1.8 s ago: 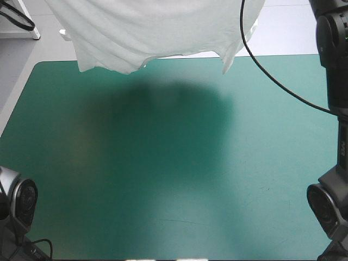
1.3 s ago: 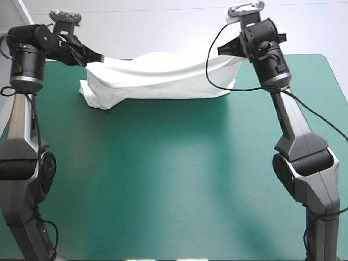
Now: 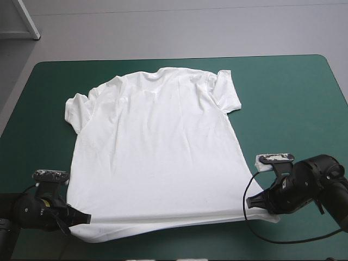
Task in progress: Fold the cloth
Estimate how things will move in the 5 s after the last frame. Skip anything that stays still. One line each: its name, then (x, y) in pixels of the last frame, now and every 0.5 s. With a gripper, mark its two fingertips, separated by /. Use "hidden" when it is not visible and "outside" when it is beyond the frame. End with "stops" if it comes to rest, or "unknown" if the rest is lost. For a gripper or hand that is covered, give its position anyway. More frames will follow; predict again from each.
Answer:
white T-shirt: (159, 156) (159, 167) (159, 167) (159, 167) (159, 167) (159, 167) (159, 166) (160, 140) (159, 108) (154, 73) (154, 58)
left gripper: (72, 222)/(74, 222) (65, 222)/(85, 206) (68, 152)/(80, 136) (79, 147)/(89, 132) (83, 145)/(90, 135) (87, 141)/(89, 139) (86, 140)/(89, 138) (73, 108)/(75, 106) (53, 73)/(55, 72) (35, 41)/(38, 39) (52, 27)/(54, 25)
right gripper: (269, 212)/(267, 209) (265, 216)/(257, 195) (264, 191)/(257, 171) (260, 185)/(254, 165) (240, 151)/(235, 134) (227, 132)/(223, 120) (224, 123)/(222, 121) (238, 95)/(236, 93) (252, 66)/(251, 64) (259, 36)/(257, 35) (248, 20)/(246, 18)

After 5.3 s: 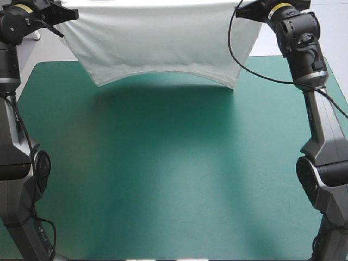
white T-shirt: (159, 39) (166, 92) (171, 123) (173, 150) (173, 150) (173, 150) (173, 150) (173, 150) (173, 150) (175, 150) (177, 150)
left gripper: (57, 24)/(59, 22) (88, 82)/(90, 81) (82, 157)/(84, 156) (84, 188)/(88, 184) (73, 165)/(88, 156) (60, 143)/(70, 131) (71, 145)/(77, 138) (82, 147)/(84, 144) (78, 136)/(80, 134) (107, 140)/(109, 138) (132, 153)/(142, 148)
right gripper: (256, 20)/(254, 18) (245, 84)/(243, 82) (261, 153)/(259, 151) (263, 189)/(257, 186) (256, 157)/(250, 142) (259, 149)/(253, 133) (259, 149)/(254, 133) (259, 150)/(254, 133) (258, 149)/(253, 133) (259, 148)/(254, 132) (264, 145)/(260, 129)

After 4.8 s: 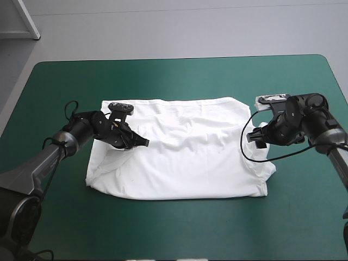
left gripper: (132, 146)/(134, 145) (131, 143)/(142, 133) (124, 126)/(136, 112) (119, 120)/(132, 105) (118, 120)/(131, 105) (118, 122)/(130, 107) (113, 128)/(125, 112) (99, 150)/(110, 134) (98, 191)/(107, 175) (105, 195)/(113, 179) (108, 192)/(113, 183)
right gripper: (260, 147)/(256, 131) (265, 139)/(262, 124) (265, 139)/(262, 126) (264, 138)/(262, 129) (264, 132)/(263, 128) (231, 140)/(230, 138) (224, 149)/(220, 136) (245, 169)/(238, 151) (256, 191)/(249, 171) (258, 202)/(251, 183) (253, 198)/(249, 186)

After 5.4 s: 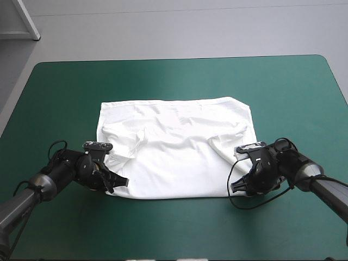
white T-shirt: (176, 149) (174, 147) (172, 132) (170, 118) (169, 117) (169, 117) (169, 117) (169, 117) (167, 114) (162, 112) (154, 113)
left gripper: (109, 190)/(111, 187) (101, 184)/(103, 182) (102, 147)/(104, 145) (103, 110)/(106, 108) (103, 106)/(112, 98) (124, 101)/(126, 100) (165, 120)/(167, 118) (172, 126)/(174, 125) (173, 126)/(175, 125) (168, 123)/(170, 122) (148, 122)/(150, 121)
right gripper: (249, 192)/(247, 188) (247, 186)/(246, 184) (239, 145)/(237, 143) (230, 104)/(228, 102) (227, 100)/(223, 86) (249, 103)/(246, 88) (248, 110)/(245, 95) (232, 118)/(230, 108) (229, 102)/(228, 99) (222, 90)/(220, 87) (201, 87)/(200, 85)

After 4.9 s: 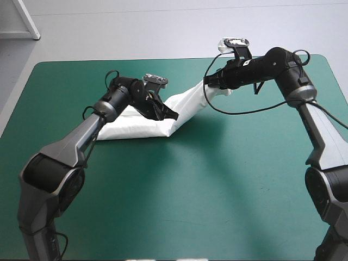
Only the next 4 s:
white T-shirt: (158, 113) (144, 115) (133, 117) (131, 119) (130, 119) (129, 120) (142, 117) (202, 97) (261, 104)
left gripper: (162, 120)/(164, 119) (111, 130)/(114, 129) (69, 143)/(71, 142) (63, 160)/(65, 159) stops
right gripper: (214, 85)/(213, 82) (165, 95)/(163, 92) (119, 107)/(118, 104) (126, 107)/(124, 99) (160, 101)/(157, 88) (156, 128)/(153, 121) (171, 120)/(169, 118) (234, 103)/(233, 100) (294, 111)/(293, 108)

